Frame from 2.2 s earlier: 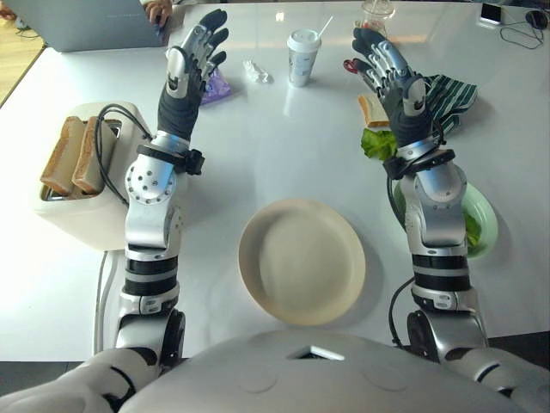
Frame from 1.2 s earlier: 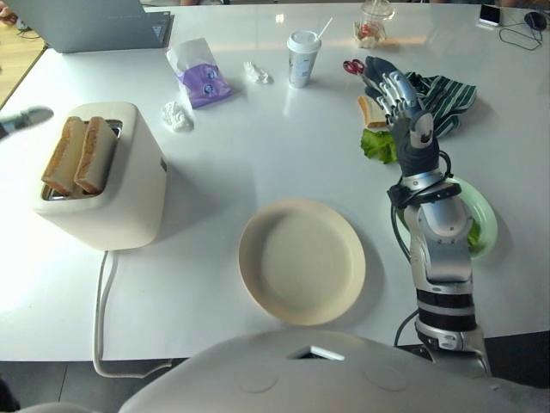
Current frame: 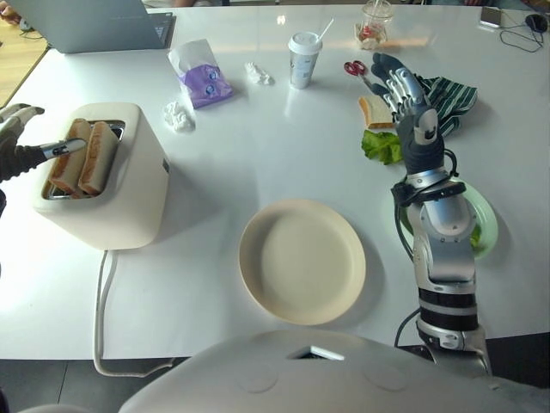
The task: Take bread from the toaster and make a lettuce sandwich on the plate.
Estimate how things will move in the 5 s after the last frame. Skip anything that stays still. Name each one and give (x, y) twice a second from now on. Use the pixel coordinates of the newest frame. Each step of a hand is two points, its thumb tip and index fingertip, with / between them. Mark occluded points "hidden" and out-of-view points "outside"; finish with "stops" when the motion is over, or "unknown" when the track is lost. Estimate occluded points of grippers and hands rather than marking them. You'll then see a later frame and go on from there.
white bread slice: (76, 161) (70, 162) (40, 108) (118, 77) (294, 199) (303, 267) (300, 268) (297, 256) stops
white bread slice: (101, 161) (96, 164) (88, 169) stops
beige plate: (302, 262) (302, 262) (302, 262) (302, 262) (302, 262) (303, 263) (304, 260) (304, 251) stops
green plate: (444, 213) (444, 213) (444, 213) (444, 213) (444, 213) (442, 218) (439, 226) (439, 228) (439, 228) (445, 227) (453, 233)
green lettuce leaf: (443, 217) (443, 217) (443, 217) (443, 217) (443, 217) (441, 221) (436, 229) (433, 232) (433, 232) (440, 231) (444, 228)
left robot hand: (86, 144)/(44, 111) (83, 154)/(54, 130) (74, 158)/(60, 139) outside (295, 171)/(292, 159) (313, 240)/(310, 221) (318, 238)/(311, 209) (322, 217)/(314, 176) (320, 185)/(312, 133) (312, 157)/(302, 97) (312, 159)/(302, 97)
right robot hand: (430, 113)/(374, 56) (431, 112)/(375, 54) (432, 107)/(376, 51) (431, 122)/(403, 70) (433, 175)/(444, 133) (440, 215)/(449, 183) (442, 217)/(450, 187) (435, 216)/(444, 179) (427, 230)/(432, 194) (431, 229)/(428, 202) (433, 219)/(423, 200)

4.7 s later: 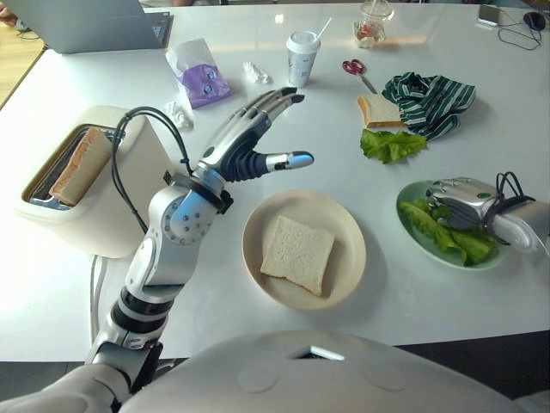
green plate: (451, 225) (455, 238) stops
green lettuce leaf: (447, 231) (442, 226) (435, 212) (403, 200) (363, 200) (323, 204) (304, 226) (297, 241) (293, 238) (289, 235) (289, 234)
left robot hand: (314, 159)/(304, 98) (311, 158)/(300, 96) (305, 153)/(293, 85) (293, 141)/(280, 77) (286, 130)/(270, 68) (289, 126)/(274, 65) (294, 127)/(278, 66) (294, 127)/(279, 67) (293, 126)/(278, 66) (292, 126)/(277, 66) (234, 115)/(215, 44)
right robot hand: (437, 221)/(428, 200) (431, 217)/(420, 200) (431, 200)/(422, 188) (403, 193)/(392, 178) (368, 197)/(353, 180) (332, 200)/(314, 184) (314, 220)/(296, 206) (314, 239)/(293, 221) (322, 245)/(296, 220) (329, 251)/(299, 218) (339, 244)/(310, 205)

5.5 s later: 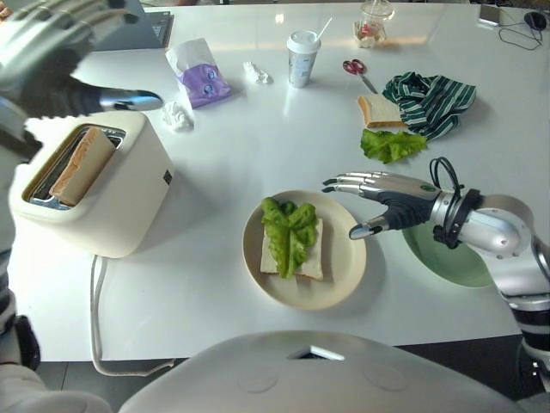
white bread slice: (85, 169) (88, 169) (83, 165) (134, 114) (196, 103) (284, 223) (291, 224) (291, 238) (291, 240) (293, 240) (297, 234)
left robot hand: (162, 102)/(137, 18) (109, 185)/(82, 138) (77, 177)/(68, 151) (119, 103)/(103, 76) (177, 74)/(159, 49) (277, 195)/(276, 181) (287, 196)/(286, 183) (290, 210)/(290, 197) (290, 216)/(288, 201) (270, 190)/(279, 175) (220, 117)/(260, 102)
right robot hand: (350, 234)/(322, 190) (340, 231)/(320, 188) (342, 225)/(324, 182) (376, 197)/(362, 153) (418, 189)/(388, 138) (458, 259)/(357, 186) (366, 299)/(291, 241) (349, 290)/(284, 243) (326, 289)/(277, 248) (328, 278)/(280, 241) (367, 251)/(299, 216)

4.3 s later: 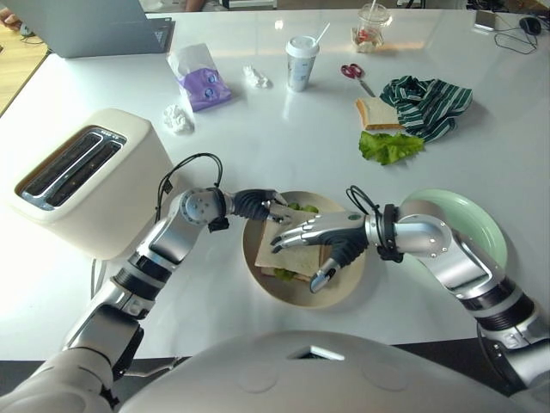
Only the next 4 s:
white bread slice: (292, 250) (295, 247) (298, 244) (300, 242) (300, 242) (293, 231) (266, 183) (261, 159) (261, 159)
white bread slice: (291, 242) (295, 236) (299, 231) (302, 226) (302, 226) (295, 216) (266, 169) (260, 144) (260, 144)
beige plate: (304, 250) (304, 248) (303, 246) (302, 245) (302, 245) (296, 234) (267, 183) (260, 157) (260, 157)
green lettuce leaf: (290, 238) (291, 234) (293, 230) (295, 226) (295, 226) (288, 217) (260, 174) (253, 149) (253, 149)
left robot hand: (290, 219)/(287, 204) (240, 147)/(268, 131) (189, 74)/(249, 58) (157, 74)/(229, 61) (196, 310)/(215, 309) (217, 311)/(229, 309) (242, 234)/(248, 227) (234, 141)/(247, 126) (175, 51)/(228, 15)
right robot hand: (312, 289)/(272, 251) (351, 262)/(291, 226) (391, 235)/(310, 201) (415, 232)/(333, 206) (383, 314)/(365, 309) (363, 313)/(351, 309) (323, 228)/(314, 220) (310, 183)/(302, 167) (336, 160)/(323, 119)

